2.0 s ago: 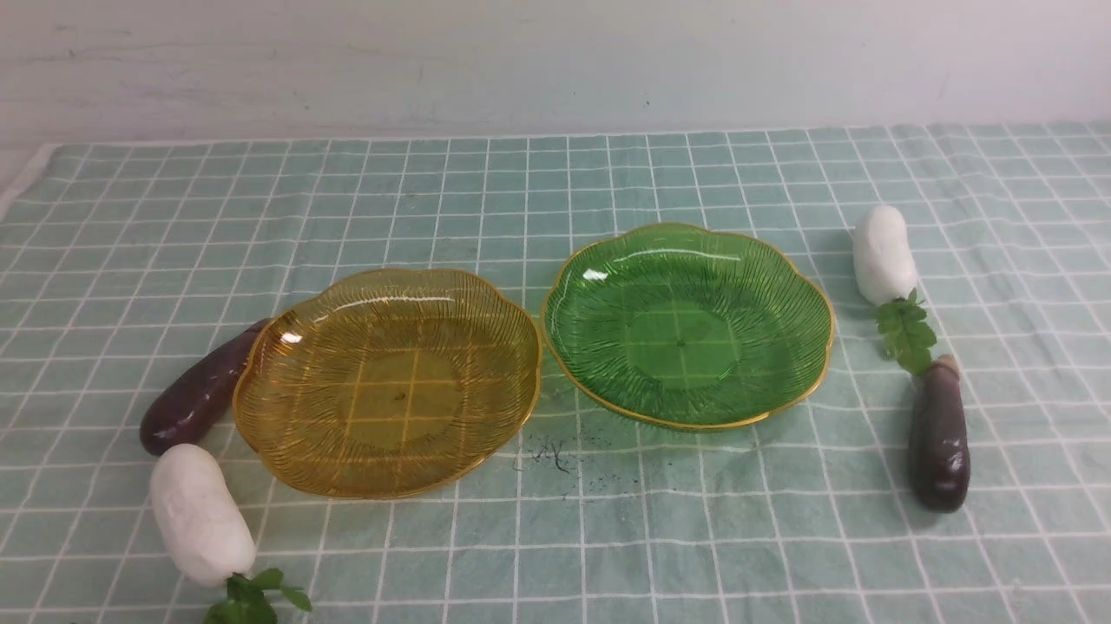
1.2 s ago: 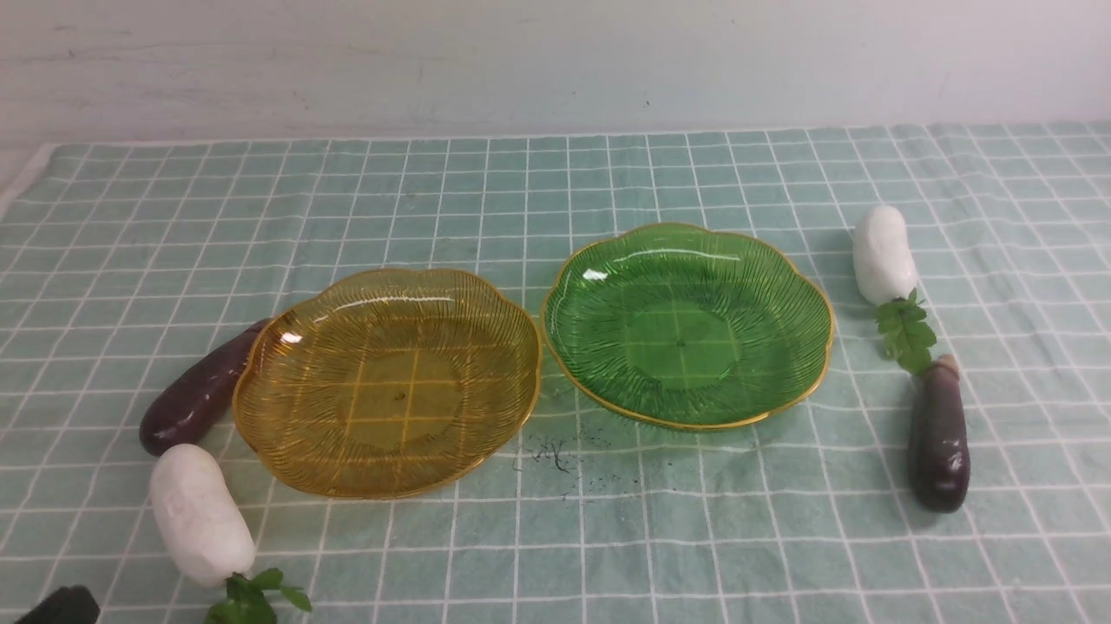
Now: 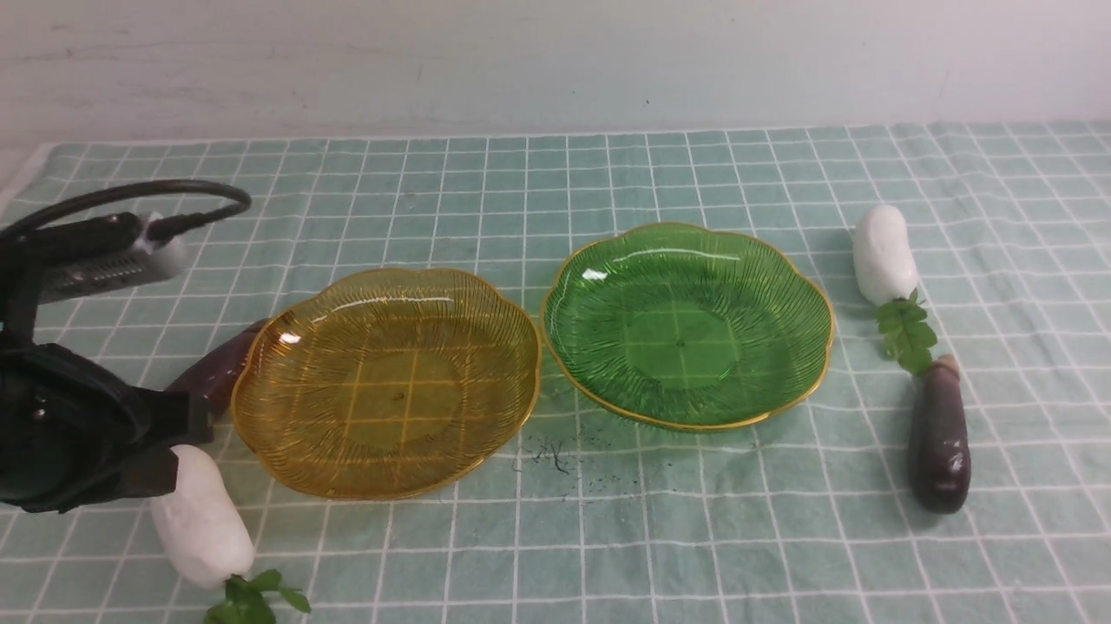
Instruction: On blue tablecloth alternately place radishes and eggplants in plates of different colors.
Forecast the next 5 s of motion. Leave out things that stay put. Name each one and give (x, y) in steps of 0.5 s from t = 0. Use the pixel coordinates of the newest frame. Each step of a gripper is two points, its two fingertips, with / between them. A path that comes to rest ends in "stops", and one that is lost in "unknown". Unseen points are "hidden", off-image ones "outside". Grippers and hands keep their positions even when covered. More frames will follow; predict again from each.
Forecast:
white radish with green leaves: (208, 527) (208, 527) (187, 523) (171, 526) (185, 503) (322, 344) (385, 367) (429, 384) stops
white radish with green leaves: (889, 274) (889, 274) (889, 274) (889, 274) (889, 274) (889, 274) (889, 274) (892, 275) (792, 240) (526, 235) (387, 334)
robot's left gripper: (169, 474)/(169, 474) (156, 509)/(185, 505) (115, 527)/(223, 498) (131, 551)/(202, 534) (87, 533)/(168, 517) (313, 341)/(373, 346) (348, 361)/(410, 371) (351, 341)/(363, 343) (252, 279)/(252, 279) (234, 347)/(234, 347) (229, 338)/(229, 338)
robot's right gripper: outside outside outside outside outside (1099, 183)/(1099, 183) (950, 201)/(976, 205) (855, 264)/(922, 277) (838, 107)/(890, 124) (461, 242)/(514, 254) (320, 324)/(376, 338)

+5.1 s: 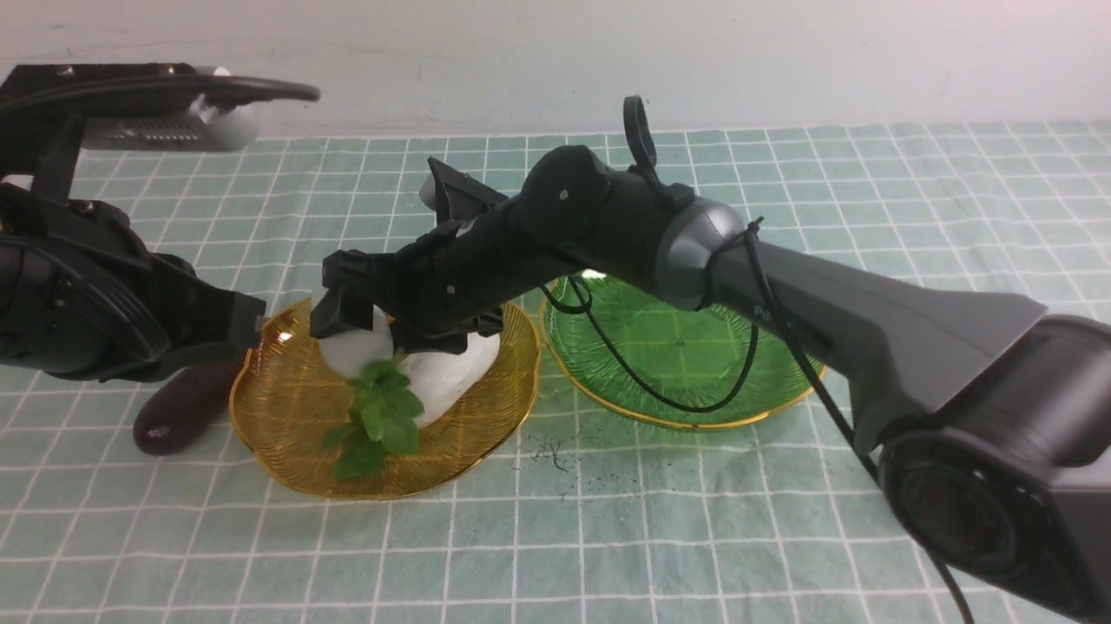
white radish with green leaves: (359, 354) (335, 380) stops
purple eggplant: (198, 390) (198, 390) (198, 390) (198, 390) (269, 376) (446, 342) (623, 308) (680, 352) (679, 340) (712, 362) (704, 359)
purple eggplant: hidden (939, 439) (939, 439) (939, 439) (939, 439) (939, 439) (939, 439) (939, 439) (939, 439) (953, 437) (811, 275)
robot's left gripper: (229, 338)/(229, 338) (150, 348)/(150, 348) (145, 376)/(148, 376) (141, 360)/(186, 366) (158, 402)/(221, 406) (99, 339)/(153, 333) (590, 273)/(638, 278) (640, 340)/(701, 347) (560, 187)/(561, 187) (499, 28)/(499, 28) (303, 261)/(303, 261)
robot's right gripper: (317, 325)/(377, 341) (416, 289)/(474, 292) (844, 43)/(845, 43) (878, 150)/(879, 150) (884, 148)/(884, 148) (986, 127)/(986, 127) outside outside (942, 393)/(1025, 406) (931, 418)/(977, 424) (700, 228)/(737, 240)

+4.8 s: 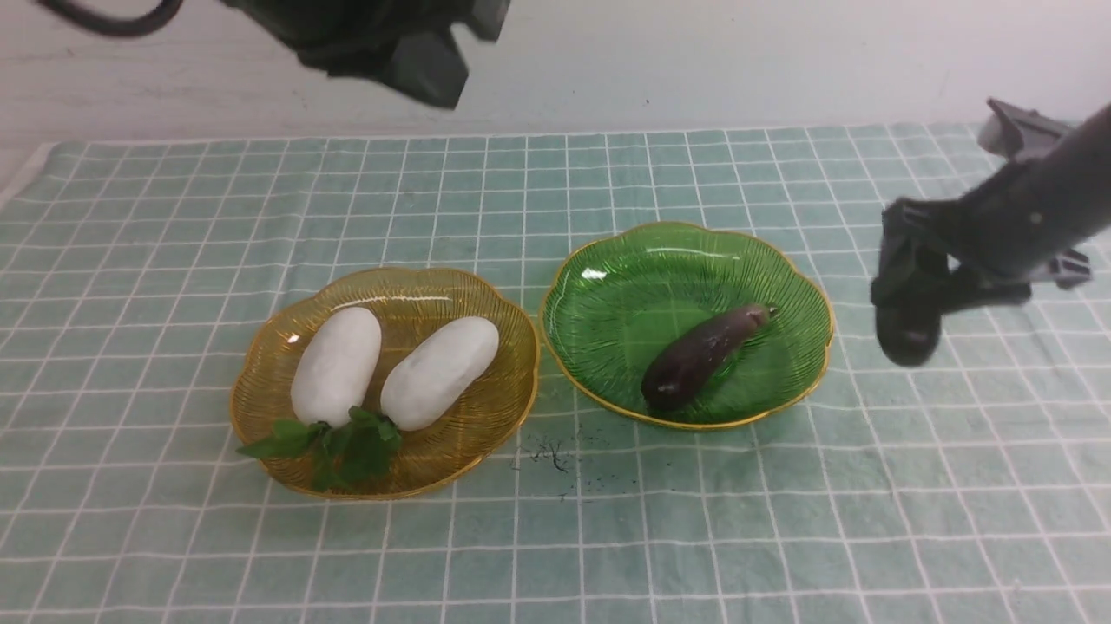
purple eggplant: (906, 291) (668, 251) (611, 309) stops
robot's left gripper: (389, 177)/(389, 177) (222, 316)/(222, 316) (153, 317)/(153, 317) (168, 311)/(168, 311) (249, 358)/(249, 358) (142, 442)/(142, 442) (4, 495)/(4, 495) (21, 489)/(21, 489) (70, 618)/(70, 618) outside outside
robot's right gripper: (803, 238)/(841, 251) (620, 267)/(664, 282) (737, 117)/(749, 118) outside outside outside outside stops

